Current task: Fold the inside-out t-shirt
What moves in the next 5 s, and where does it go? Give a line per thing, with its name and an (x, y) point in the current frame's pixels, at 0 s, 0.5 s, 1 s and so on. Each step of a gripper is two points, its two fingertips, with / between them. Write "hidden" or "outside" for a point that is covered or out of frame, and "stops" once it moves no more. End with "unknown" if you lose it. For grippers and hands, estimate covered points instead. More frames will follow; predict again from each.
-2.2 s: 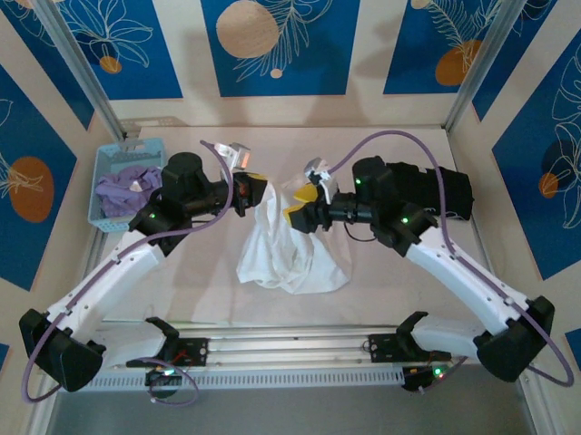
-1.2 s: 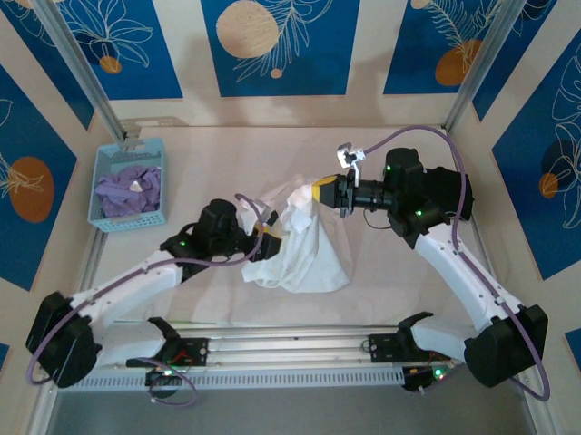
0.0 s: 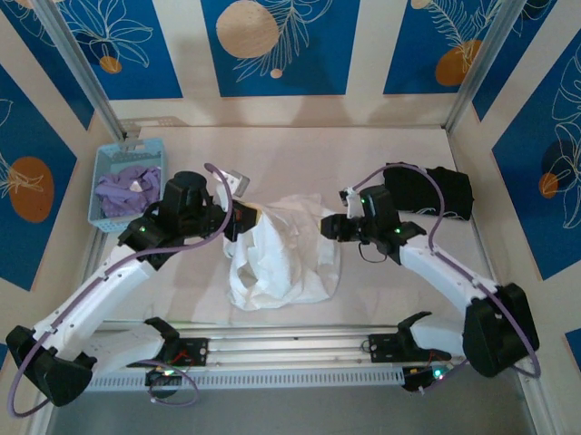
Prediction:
robot's left gripper: (259, 212)/(259, 212) (259, 215)/(259, 215) (256, 214)/(257, 214) (241, 205)/(241, 205) (234, 216)/(249, 221) (271, 236)/(283, 242) (281, 235)/(281, 235) (250, 210)/(250, 210) (255, 220)/(255, 220) (260, 217)/(260, 217) (261, 217)/(261, 217)
robot's right gripper: (320, 225)/(329, 225) (295, 243)/(309, 232) (295, 226)/(295, 226) (307, 209)/(307, 209) (301, 194)/(301, 194) (302, 186)/(302, 186) (305, 184)/(305, 184) (311, 190)/(311, 190) (313, 196)/(318, 195) (290, 232)/(294, 224) (273, 238)/(278, 226)

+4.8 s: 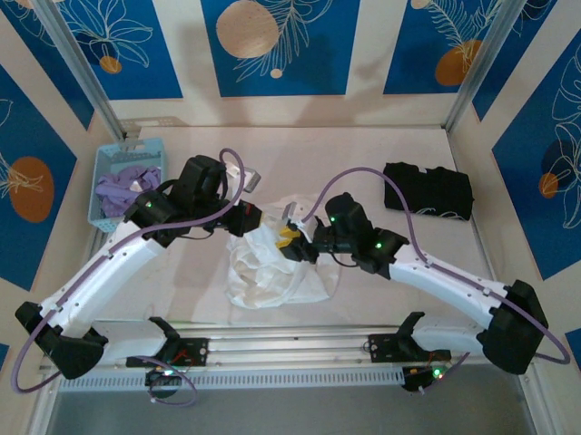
robot's left gripper: (261, 217)/(261, 217) (261, 217)/(261, 217) (256, 214)/(256, 214) (262, 210)/(263, 211) (258, 220)/(268, 222) (263, 230)/(273, 234) (282, 249)/(291, 257) (298, 246)/(306, 255) (308, 246)/(309, 247) (273, 221)/(273, 221) (235, 215)/(235, 215)
robot's right gripper: (277, 245)/(281, 234) (275, 229)/(280, 219) (281, 224)/(281, 223) (280, 242)/(280, 242) (278, 245)/(278, 244) (293, 255)/(294, 254) (311, 267)/(312, 266) (313, 260)/(314, 260) (314, 260)/(315, 260) (328, 231)/(340, 229) (319, 216)/(335, 215)

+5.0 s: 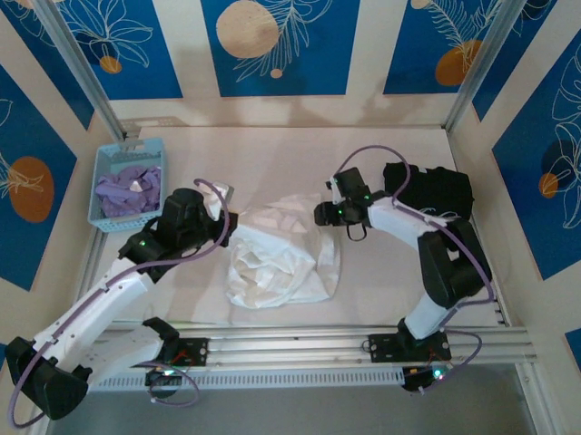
white t-shirt: (283, 253) (282, 253) (286, 236) (266, 199) (264, 226) (271, 236) (273, 235) (267, 230) (245, 219) (231, 216) (249, 236)
robot's left gripper: (235, 214)/(235, 214) (226, 214)/(226, 214) (197, 183)/(197, 183) (105, 119)/(105, 119) (169, 201)/(169, 201) (176, 206)/(176, 206) (177, 205)/(177, 205) (163, 168)/(163, 168) (65, 99)/(65, 99) (116, 173)/(116, 173) (140, 209)/(140, 209)
robot's right gripper: (320, 217)/(335, 215) (314, 220)/(328, 212) (341, 182)/(342, 181) (394, 153)/(395, 153) (352, 242)/(364, 245) (337, 222)/(349, 223) (340, 224)/(342, 224) (379, 156)/(379, 156) (411, 115)/(412, 115) (345, 233)/(345, 233) (341, 264)/(349, 267)

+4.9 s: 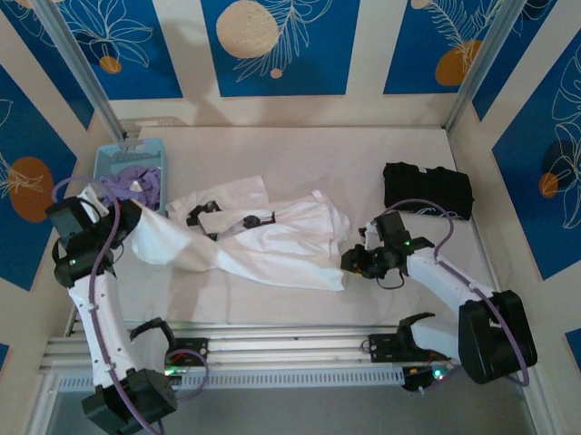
white t-shirt: (249, 236) (249, 236) (249, 236) (247, 234) (246, 232) (246, 231) (246, 231) (246, 231) (246, 231) (243, 226) (255, 183)
robot's left gripper: (137, 205)/(137, 205) (144, 211)/(144, 211) (145, 209)/(145, 209) (145, 204)/(145, 204) (137, 190)/(137, 190) (138, 191)/(138, 191) (139, 192)/(139, 192) (139, 192)/(139, 192) (139, 192)/(139, 192) (140, 191)/(140, 191) (76, 129)/(76, 129)
robot's right gripper: (341, 266)/(348, 268) (328, 251)/(335, 252) (326, 252)/(331, 253) (337, 216)/(337, 216) (335, 215)/(336, 215) (329, 214)/(331, 215) (336, 225)/(343, 226) (331, 236)/(338, 236) (332, 236)/(335, 235) (339, 220)/(340, 220) (437, 140)/(438, 140)

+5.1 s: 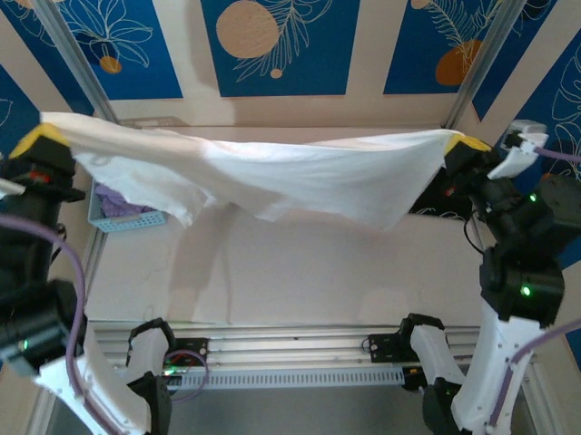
white t-shirt: (259, 173) (266, 191) (259, 170) (231, 145) (238, 211) (261, 207) stops
robot's left gripper: (50, 123)/(50, 123) (55, 76)/(55, 76) (101, 78)/(101, 78) (26, 82)/(26, 82) (9, 32)/(9, 32) (167, 83)/(167, 83) (194, 131)/(210, 126) (221, 184)/(238, 177) (276, 213)/(293, 216) (338, 249)/(347, 268) (329, 247)/(329, 247)
robot's right gripper: (455, 135)/(456, 135) (451, 110)/(452, 110) (409, 109)/(410, 109) (466, 115)/(467, 115) (474, 98)/(474, 97) (382, 103)/(382, 103) (360, 149)/(371, 150) (372, 228)/(384, 231) (384, 244)/(387, 244) (377, 228)/(377, 228) (361, 214)/(362, 214)

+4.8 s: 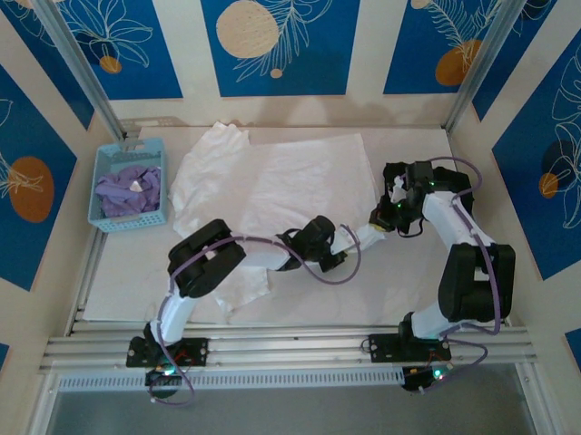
robot's left gripper: (345, 251)/(345, 251) (321, 240)/(321, 240) (322, 244)/(322, 244) (321, 242)/(321, 242) (321, 242)/(321, 242) (321, 242)/(321, 242) (321, 242)/(321, 242) (321, 228)/(329, 233) (228, 273)/(245, 274) (222, 302)/(236, 303) (286, 252)/(294, 255)
robot's right gripper: (370, 223)/(370, 223) (349, 208)/(355, 209) (345, 232)/(359, 232) (364, 230)/(375, 229) (353, 224)/(365, 224) (357, 228)/(362, 228) (358, 236)/(359, 236) (380, 200)/(381, 200) (378, 202)/(378, 202) (372, 202)/(372, 203) (373, 201)/(373, 201)

